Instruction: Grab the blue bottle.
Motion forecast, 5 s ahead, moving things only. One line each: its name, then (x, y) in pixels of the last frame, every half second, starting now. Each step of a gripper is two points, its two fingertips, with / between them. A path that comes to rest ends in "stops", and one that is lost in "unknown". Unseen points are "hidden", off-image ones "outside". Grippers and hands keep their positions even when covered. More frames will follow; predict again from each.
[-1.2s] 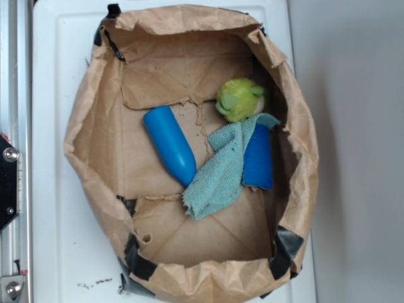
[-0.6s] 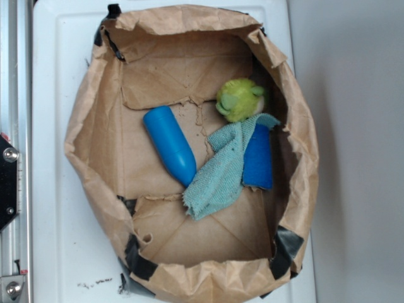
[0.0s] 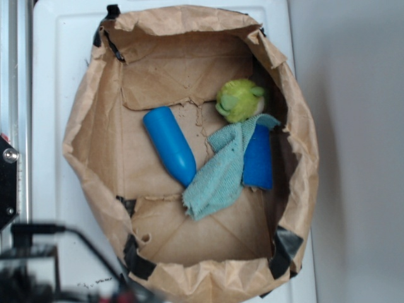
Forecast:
black robot gripper: outside outside outside (138, 211)/(227, 155) (138, 211)/(227, 155) (190, 181)/(264, 130) (193, 136)/(264, 90) (151, 136)/(231, 95) (126, 136)/(208, 98) (105, 144)/(182, 107) (103, 146)/(175, 109)

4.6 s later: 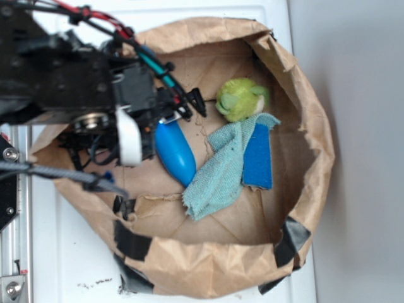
blue bottle: (170, 146) (170, 147) (165, 151) (164, 152) (164, 153) (164, 154) (165, 157) (169, 153) hidden hidden hidden
green plush toy: (241, 100) (241, 100) (241, 100) (241, 100) (243, 101) (244, 102) (246, 102) (249, 103) (250, 104) (248, 102) hidden
teal cloth: (223, 167) (223, 167) (223, 167) (223, 167) (225, 166) (226, 166) (226, 166) (229, 164) (228, 165) (226, 165) (231, 163)
black robot gripper: (101, 145)/(177, 109) (104, 148)/(176, 111) (107, 155)/(183, 119) (118, 159)/(196, 126) (117, 161)/(196, 129) (114, 162)/(194, 131) (128, 160)/(203, 131) (137, 159)/(209, 131) (142, 161)/(207, 136) (145, 166)/(201, 131) (153, 156)/(201, 117)

